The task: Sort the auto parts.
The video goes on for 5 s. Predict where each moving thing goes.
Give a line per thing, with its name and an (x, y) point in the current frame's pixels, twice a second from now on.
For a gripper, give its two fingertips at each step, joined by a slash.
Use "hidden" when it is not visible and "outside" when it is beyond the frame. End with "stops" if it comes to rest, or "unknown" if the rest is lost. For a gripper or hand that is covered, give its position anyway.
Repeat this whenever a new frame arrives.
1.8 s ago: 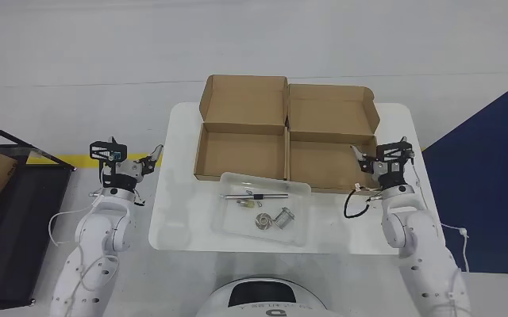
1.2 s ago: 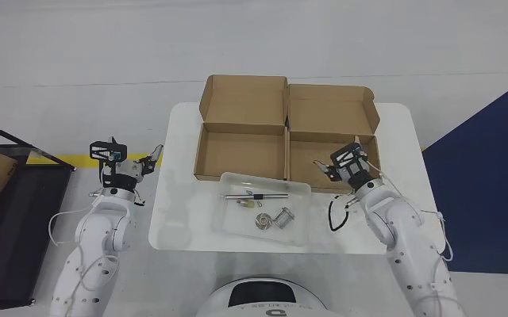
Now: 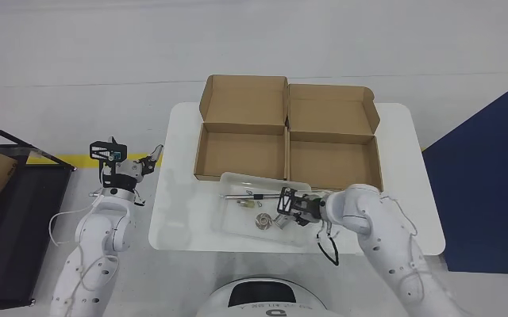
silver cylindrical part: (283, 218) (283, 218) (286, 217) (291, 218) (291, 221) (290, 222) (288, 220) (291, 204) (301, 175) (303, 170) (308, 160)
right gripper: (282, 224)/(289, 195) (275, 221)/(291, 204) (280, 220)/(291, 207) (287, 220)/(294, 210) (287, 228)/(292, 209) (287, 231)/(291, 210) (284, 228)/(289, 212) (287, 214)/(293, 195) (294, 189)/(304, 164) (295, 184)/(307, 158) (300, 173)/(312, 149)

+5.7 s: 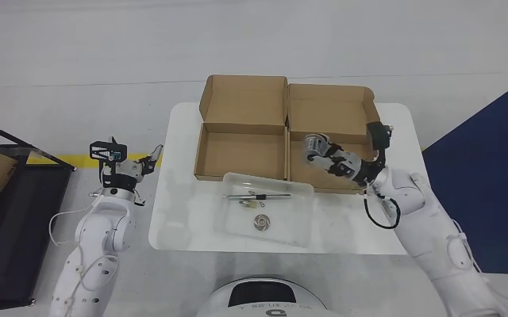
silver cylindrical part: (314, 145) (321, 136) (327, 126) (321, 132) (317, 141) (332, 146) (347, 151) (341, 155) (341, 148) (344, 156) (346, 160)
left gripper: (162, 146)/(112, 137) (162, 146)/(112, 137) (162, 146)/(112, 137) (162, 146)/(112, 137) (162, 146)/(112, 137) (162, 146)/(112, 137) (162, 146)/(112, 137) (162, 146)/(112, 137) (162, 146)/(112, 137) (162, 146)/(112, 137) (193, 161)/(148, 141)
right gripper: (307, 158)/(319, 137) (319, 145)/(322, 130) (331, 132)/(325, 123) (320, 141)/(324, 125) (310, 154)/(325, 130) (326, 154)/(337, 138) (343, 155)/(348, 146) (338, 159)/(344, 149) (338, 137)/(374, 131) stops

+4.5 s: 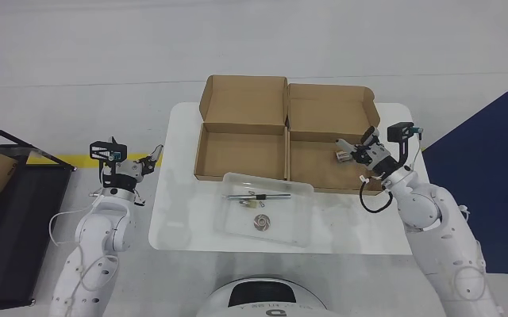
small brass fitting: (248, 204) (248, 204) (248, 204) hidden hidden hidden hidden hidden hidden hidden (242, 176)
left gripper: (162, 146)/(112, 137) (193, 161)/(148, 141) (228, 194)/(206, 162) (248, 216)/(244, 178) (246, 221)/(249, 188) (246, 221)/(249, 193) (250, 218)/(252, 194) (252, 213)/(252, 194) (253, 209)/(252, 195) (245, 192)/(241, 180) (244, 182)/(240, 170)

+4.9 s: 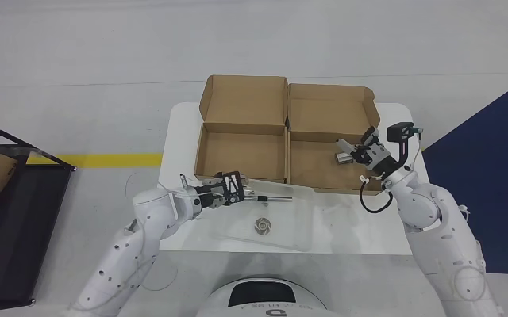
small brass fitting: (244, 182) (236, 151) (227, 127) (216, 111) (221, 100) (233, 125) (242, 145) stops
left gripper: (245, 188)/(241, 177) (240, 158)/(234, 145) (224, 124)/(228, 126) (213, 105)/(218, 112) (227, 105)/(215, 92) (241, 127)/(230, 115) (252, 146)/(242, 134) (255, 155)/(239, 134) (258, 164)/(236, 133) (262, 178)/(244, 147) (266, 197)/(258, 171)

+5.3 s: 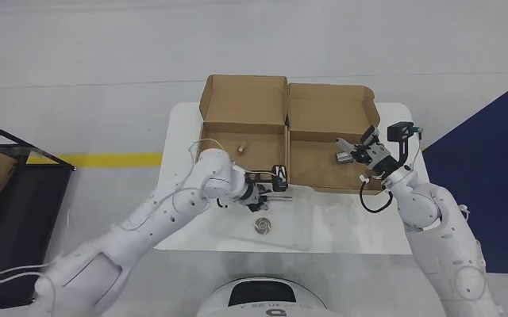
round metal impeller: (263, 226) (263, 226) (263, 226) (264, 220) (265, 217) (267, 216) (278, 204) (284, 175) (286, 150) (282, 141) (278, 136)
left gripper: (268, 208)/(267, 185) (264, 228)/(269, 202) (263, 232)/(268, 211) (263, 226)/(268, 211) (263, 223)/(269, 210) (265, 222)/(271, 209) (274, 209)/(280, 198) (282, 181)/(283, 169) (284, 156)/(281, 145) (281, 144)/(279, 141) (276, 135)/(276, 142)

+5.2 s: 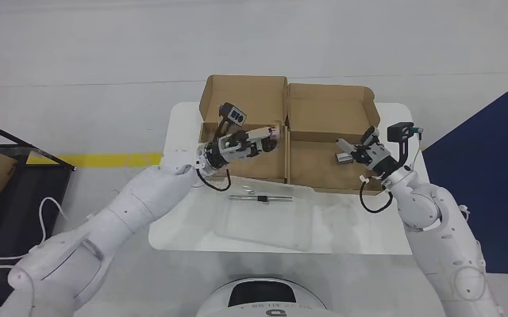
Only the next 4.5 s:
round metal impeller: (276, 134) (272, 123) (279, 129) (286, 144) (288, 151) (291, 157) (294, 161) stops
left gripper: (275, 131)/(275, 142) (266, 119)/(271, 129) (277, 126)/(277, 137) (285, 142)/(283, 150) (286, 148)/(284, 156) (290, 154)/(287, 162) (292, 158)/(289, 165) stops
right gripper: (337, 140)/(372, 128) (337, 140)/(372, 128) (336, 141)/(372, 128) (321, 166)/(345, 136) (314, 168)/(336, 137) (298, 176)/(316, 139) (289, 179)/(306, 140) (286, 181)/(301, 141) (281, 180)/(294, 146) (281, 174)/(291, 151)

